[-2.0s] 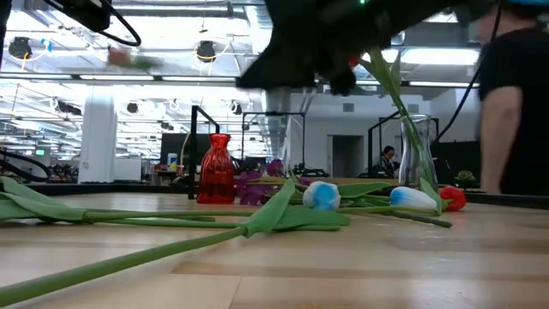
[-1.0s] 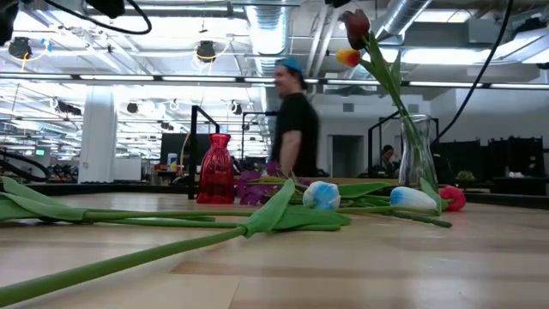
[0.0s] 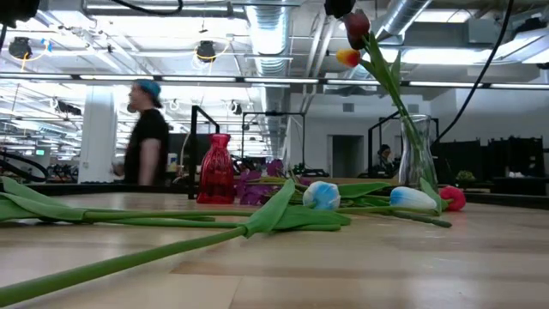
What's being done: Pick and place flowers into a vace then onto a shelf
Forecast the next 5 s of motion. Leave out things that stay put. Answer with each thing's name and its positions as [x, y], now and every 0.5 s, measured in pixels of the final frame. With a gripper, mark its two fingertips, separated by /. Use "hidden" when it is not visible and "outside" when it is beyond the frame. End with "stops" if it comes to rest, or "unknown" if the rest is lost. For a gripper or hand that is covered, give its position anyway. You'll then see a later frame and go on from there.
pink tulip: hidden hidden hidden hidden hidden [260, 50] [287, 58] [289, 58] [312, 53] [345, 45] hidden

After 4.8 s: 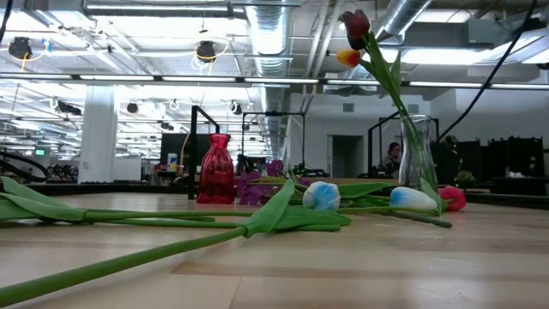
pink tulip: hidden hidden hidden [419, 41] [419, 46] [419, 55] [420, 65] [421, 75] [424, 81] [423, 82] [419, 82]
robot's right gripper: outside outside outside outside outside outside [413, 8]/[420, 13] [419, 13]/[435, 22] [419, 13]/[435, 21] [425, 5]/[438, 14] [433, 1]/[442, 8]

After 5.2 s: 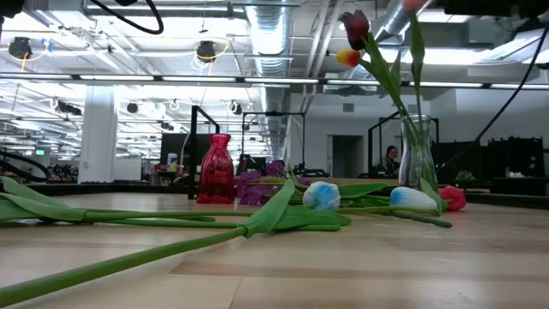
robot's right gripper: outside/[446, 7] outside outside [443, 26]/[421, 40] [441, 86]/[420, 93] [391, 162]/[381, 158] [375, 187]/[366, 182] [372, 193]/[363, 188] [378, 204]/[369, 199] [378, 210]/[369, 205] [377, 236]/[368, 229]

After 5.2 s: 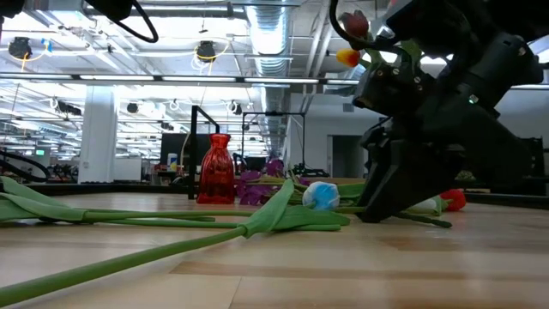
red tulip: [390, 206] [413, 207] [434, 200] [442, 164] [427, 109] [433, 101] hidden hidden hidden hidden hidden
blue and white tulip: [232, 233] [235, 237] [252, 233] [262, 231] stops
robot's left gripper: outside outside outside outside outside [220, 0]/outside [219, 6]/outside [217, 12]/outside outside outside outside
robot's right gripper: [376, 239]/[367, 231] [369, 225]/[365, 223] [373, 224]/[373, 224] [393, 174]/[392, 174] [347, 110]/[347, 110] [321, 80]/[321, 80] [392, 168]/[392, 168] [354, 106]/[353, 106] outside outside outside

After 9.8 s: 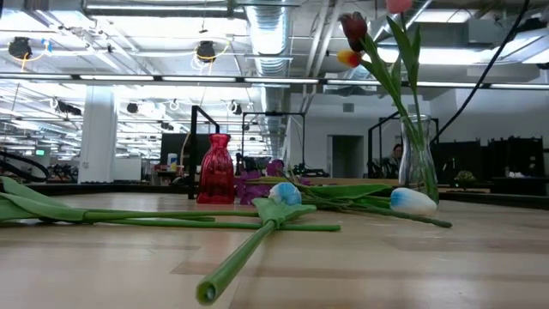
red tulip: hidden hidden hidden hidden hidden [204, 83] [218, 88] [230, 93] [232, 93] [269, 85] [309, 82]

